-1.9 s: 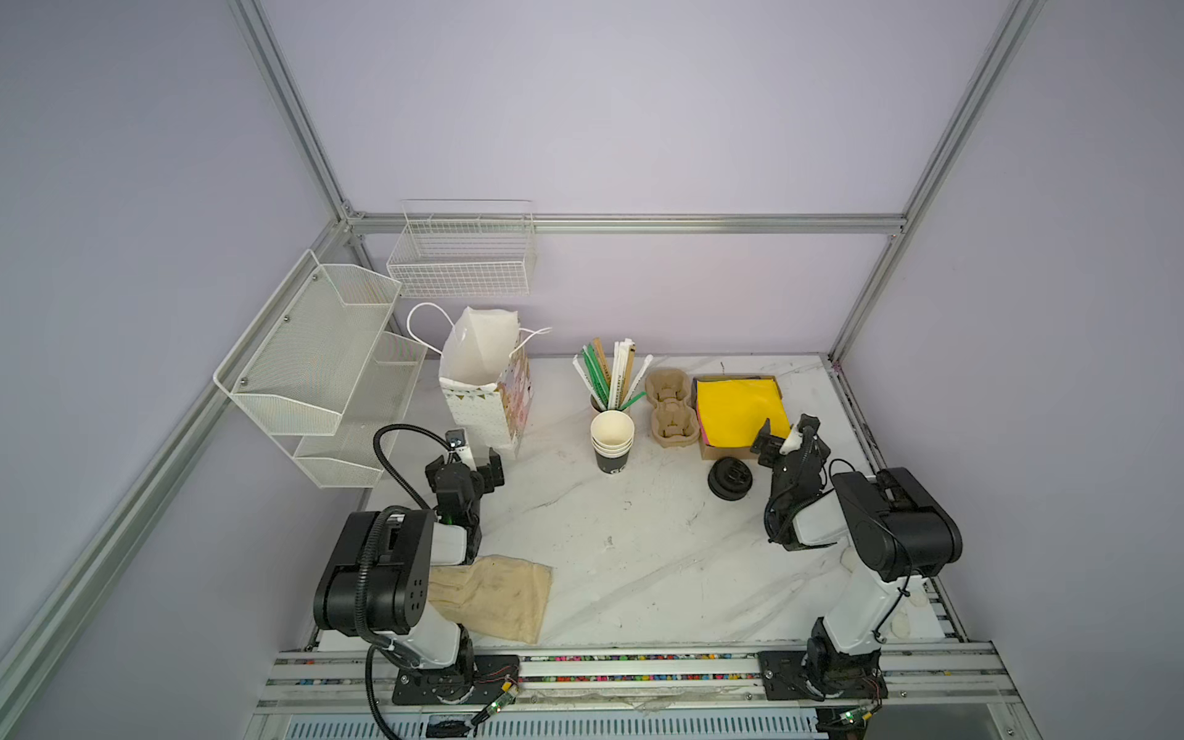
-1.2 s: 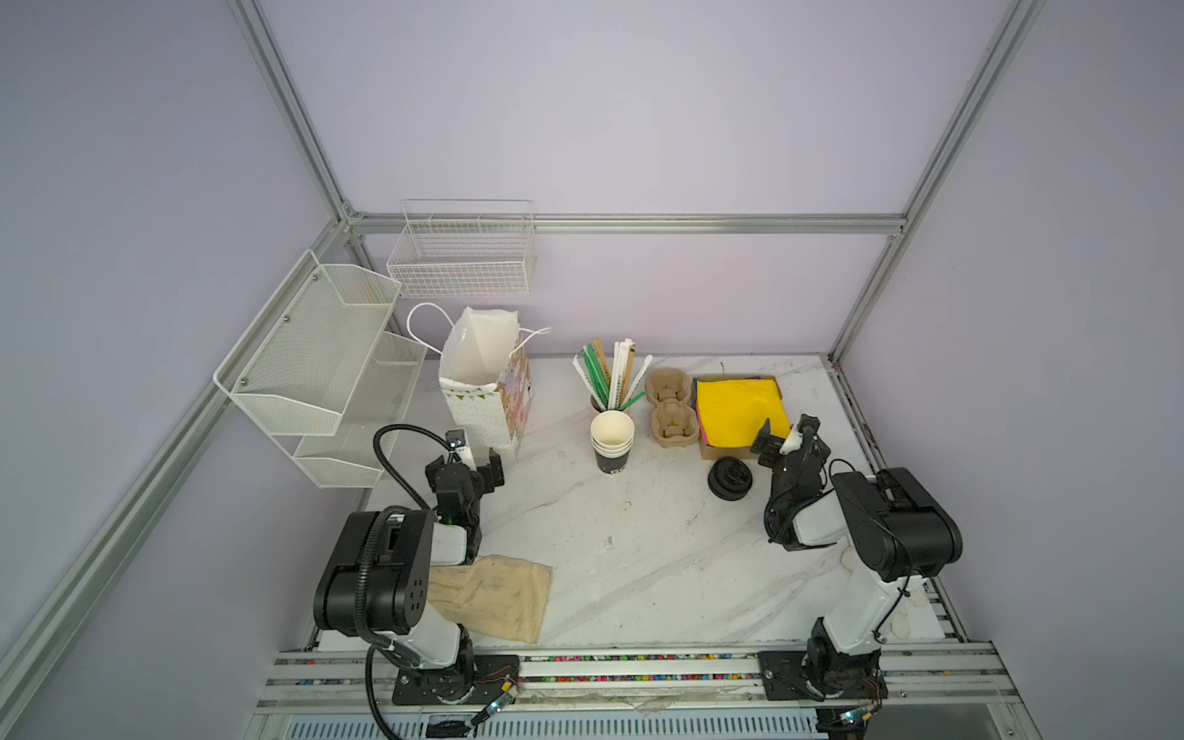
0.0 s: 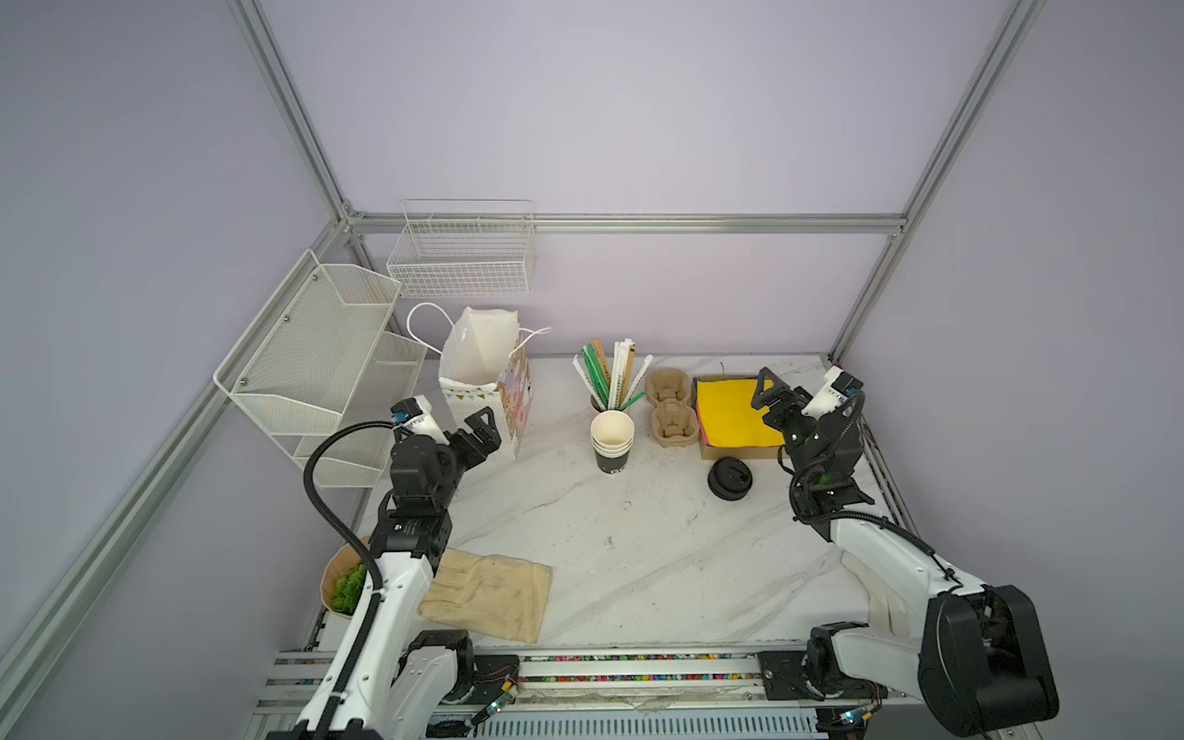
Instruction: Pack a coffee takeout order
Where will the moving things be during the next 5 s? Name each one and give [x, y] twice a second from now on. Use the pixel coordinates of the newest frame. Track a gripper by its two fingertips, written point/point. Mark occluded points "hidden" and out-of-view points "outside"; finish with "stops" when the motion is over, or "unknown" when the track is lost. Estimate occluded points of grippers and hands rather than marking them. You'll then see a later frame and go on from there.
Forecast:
robot's left gripper: [452, 433]/[490, 411] [511, 454]/[552, 439] [547, 438]/[587, 429] [566, 436]/[603, 430] [567, 429]/[600, 421] [587, 427]/[603, 424] [593, 422]/[605, 419] stops
robot's right gripper: [763, 370]/[795, 388] [726, 373]/[763, 388] [697, 402]/[739, 409] [692, 405]/[735, 410] [684, 409]/[726, 412] [683, 410]/[724, 412] [678, 413]/[718, 415] [674, 417]/[714, 418] [665, 423]/[703, 422] [649, 431]/[685, 429] [635, 429]/[665, 428]

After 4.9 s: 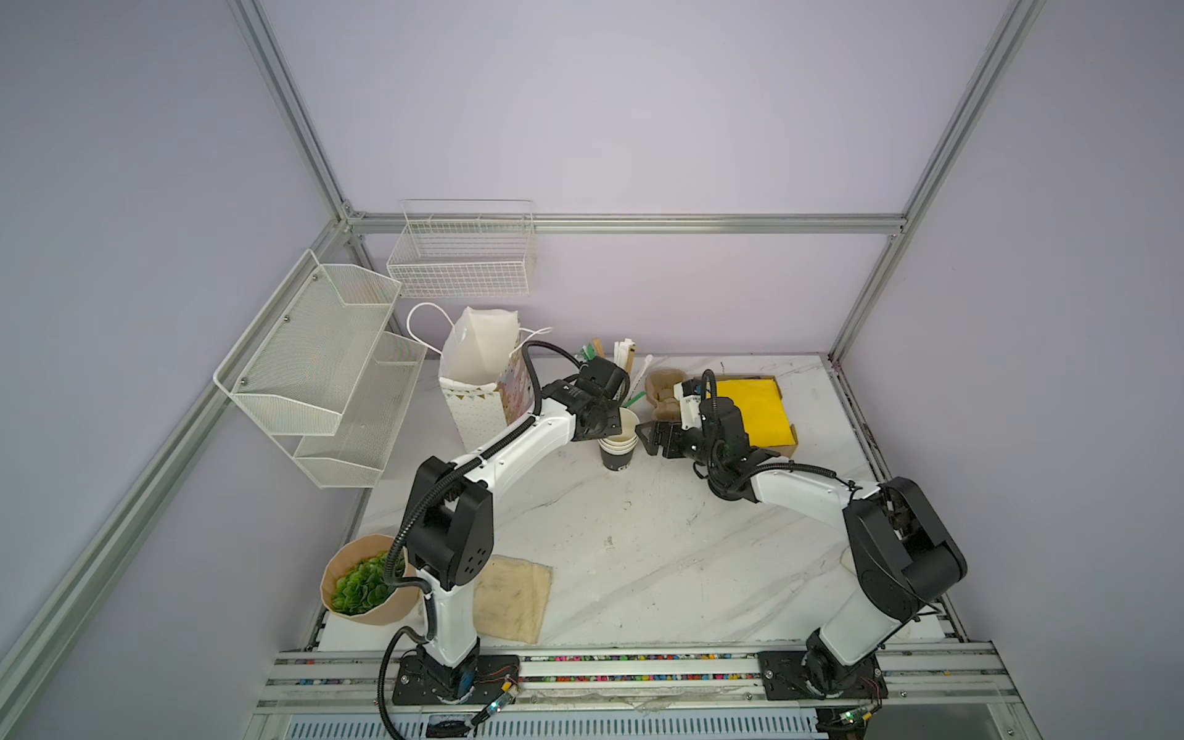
green paper cup: [618, 435] [617, 431] [615, 430] [615, 431] [616, 431] [615, 429] [615, 425] [616, 420] [625, 421] [649, 451] [658, 494]
robot's left gripper: [600, 425]/[602, 425] [598, 417]/[600, 417] [596, 430]/[598, 430] [596, 428]/[597, 427] [596, 428]/[598, 428] [596, 429]/[598, 428] [596, 425]/[597, 424] [596, 404]/[597, 403] [596, 409]/[597, 409] [626, 441]/[628, 441] [636, 491]/[638, 492]
robot's right gripper: [635, 429]/[666, 428] [639, 432]/[669, 432] [636, 435]/[663, 439] [634, 438]/[657, 445] [632, 439]/[653, 447] [632, 437]/[655, 446] [634, 439]/[659, 448] [634, 438]/[660, 447] [659, 409]/[692, 420] [688, 420]/[727, 434] [714, 449]/[752, 465]

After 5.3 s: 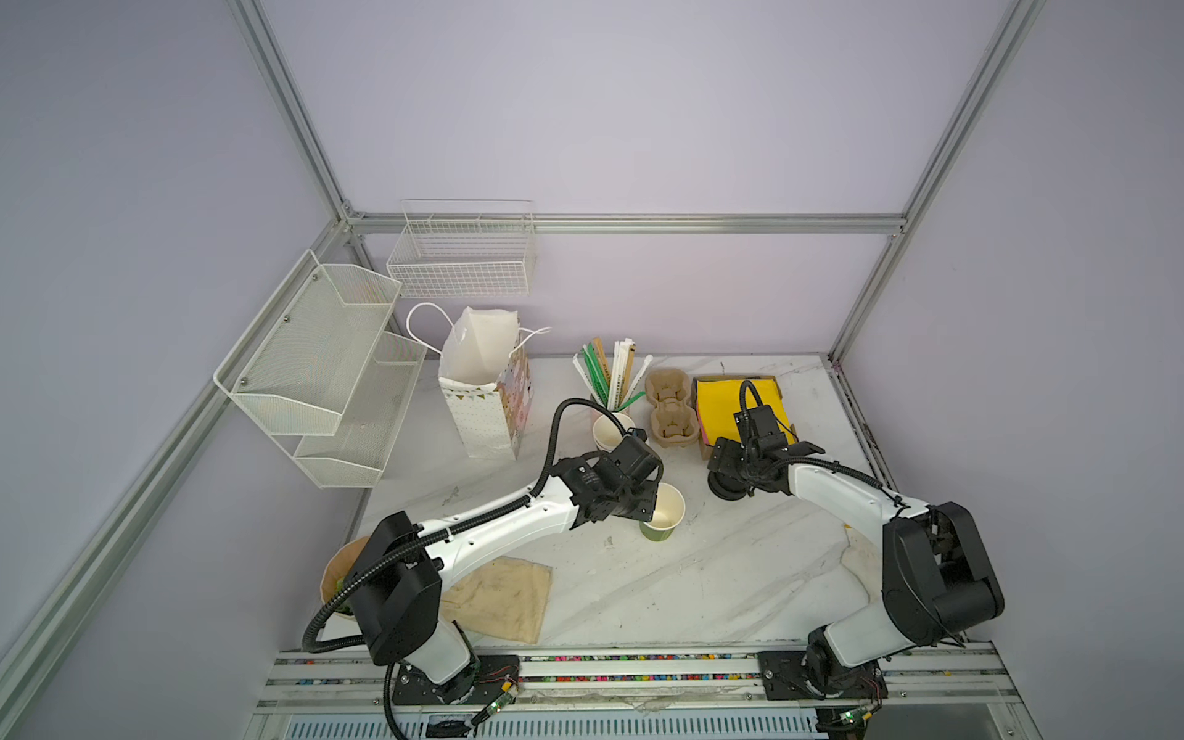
black cup lid: [731, 475] [731, 475] [731, 475] [731, 475] [731, 475] [732, 475] [731, 472] [726, 467] [722, 461] stops
stack of black lids: [729, 481] [729, 481] [729, 481] [729, 481] [729, 481] [730, 480] [729, 477] [724, 472] [720, 466] stops
robot's left gripper: [640, 498]/[642, 498] [642, 501]/[648, 502] [635, 501]/[651, 504] [619, 481]/[651, 489] [614, 477]/[648, 484] [606, 471]/[643, 479] [601, 467]/[639, 475] [603, 468]/[642, 476] [613, 470]/[652, 479] [651, 453]/[689, 462] [662, 457]/[700, 466]

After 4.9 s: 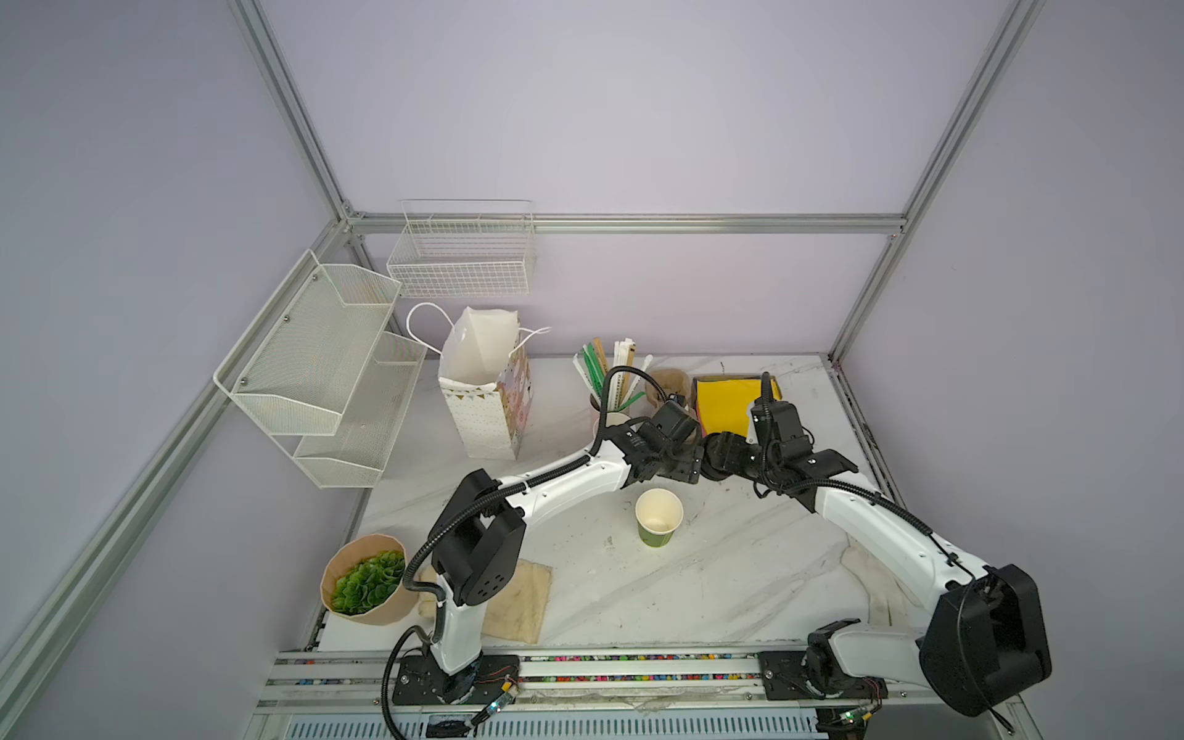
black cup lid: [720, 453] [729, 457] [729, 455] [684, 460] [655, 505] stops
stack of black lids: [714, 461] [712, 487] [709, 488] [709, 488] hidden hidden hidden hidden hidden hidden hidden
robot's left gripper: [660, 454]/[698, 463] [669, 459]/[706, 467] [641, 413]/[679, 415] [576, 399]/[623, 399] [523, 425]/[576, 422] [522, 428]/[574, 426] [520, 429]/[572, 426] [520, 431]/[572, 428] [524, 433]/[575, 431] [562, 467]/[608, 463] [592, 491]/[635, 489]
robot's right gripper: [711, 448]/[738, 458] [715, 453]/[743, 464] [718, 451]/[746, 461] [672, 459]/[702, 460] [643, 509]/[675, 501] stops

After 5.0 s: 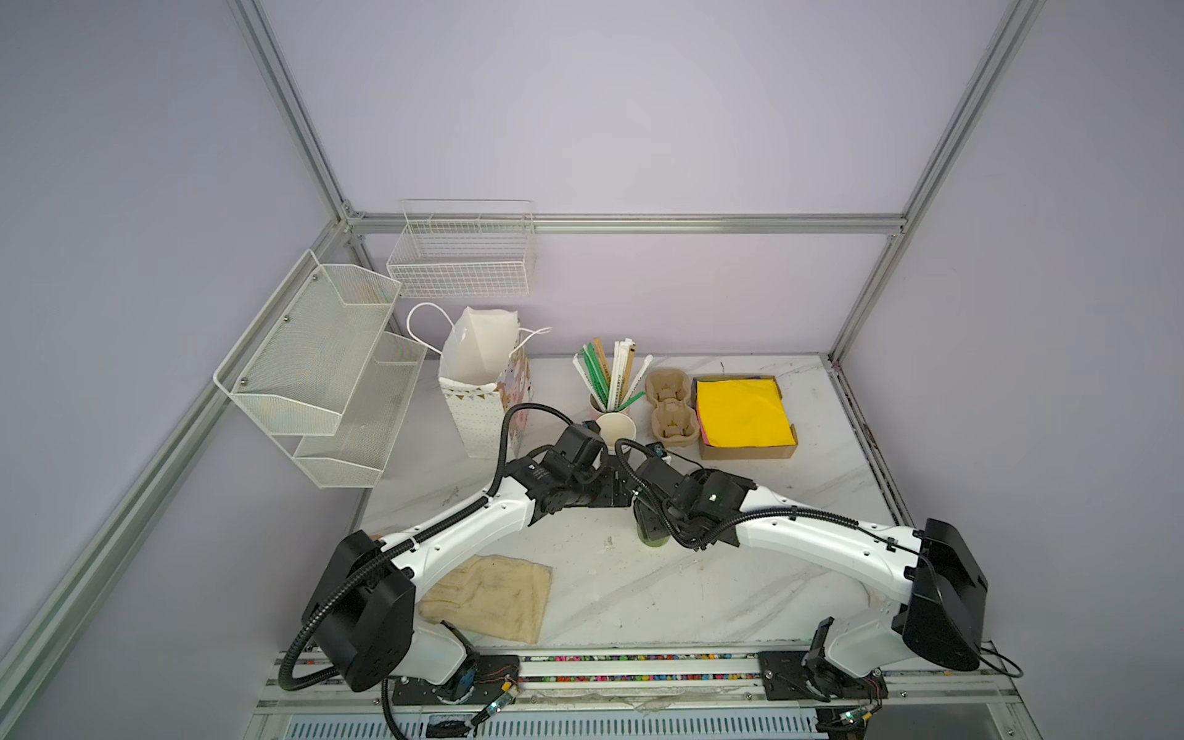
green paper cup: [655, 518] [655, 518] [655, 518] [655, 518] [656, 518] [663, 519] [690, 481] [775, 459] stops
black cup lid: [657, 511] [657, 511] [657, 511] [657, 511] [658, 511] [665, 512] [694, 472] [779, 448] stops
robot's left gripper: [592, 491]/[635, 489] [598, 499]/[638, 498] [607, 501]/[637, 500] [616, 502]/[636, 501] [604, 502]/[638, 501] [552, 454]/[601, 451] [523, 436]/[574, 433] [530, 436]/[579, 433] stops
robot's right gripper: [643, 515]/[675, 506] [643, 516]/[675, 507] [643, 516]/[675, 507] [644, 518]/[676, 508] [643, 519]/[675, 509] [645, 515]/[678, 507] [680, 471]/[715, 469] [763, 447]/[800, 455] stops

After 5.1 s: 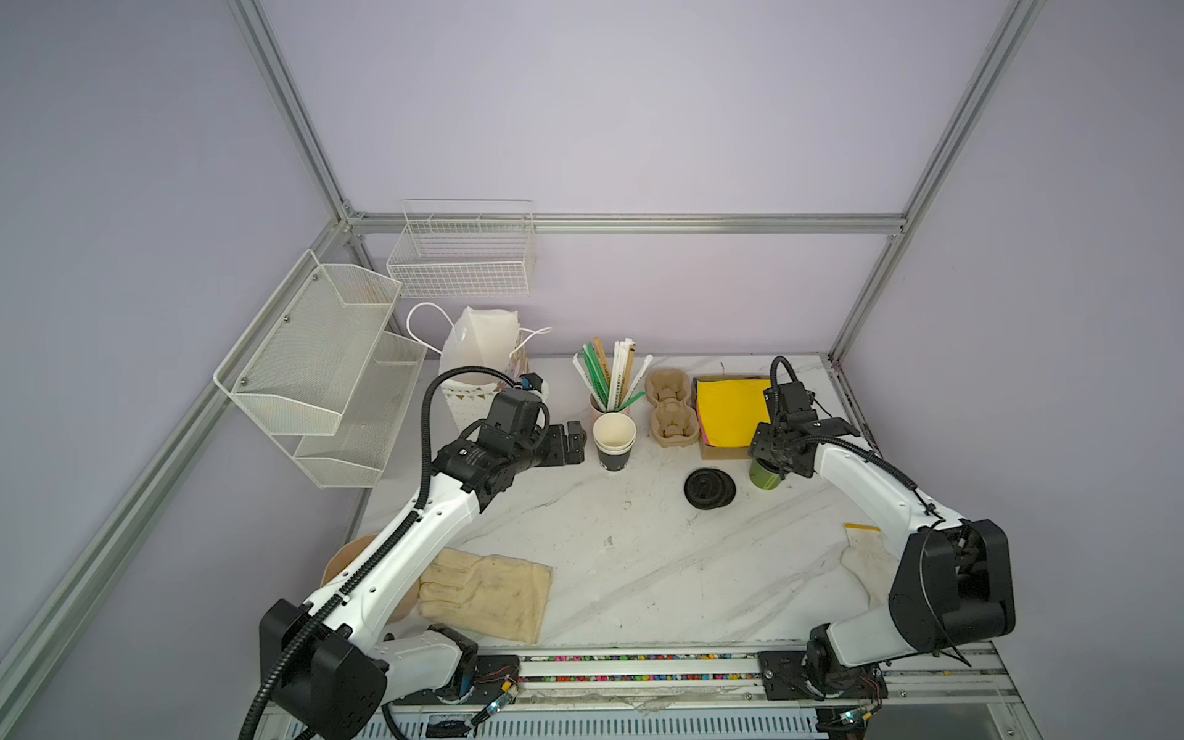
robot's right gripper: [762, 445]/[797, 459] [763, 440]/[803, 456] [758, 399]/[789, 414] [695, 415]/[717, 422] [687, 426]/[704, 431] [689, 415]/[701, 418] [691, 418]/[699, 419] [692, 414]/[694, 415] [688, 410]/[690, 410] stops

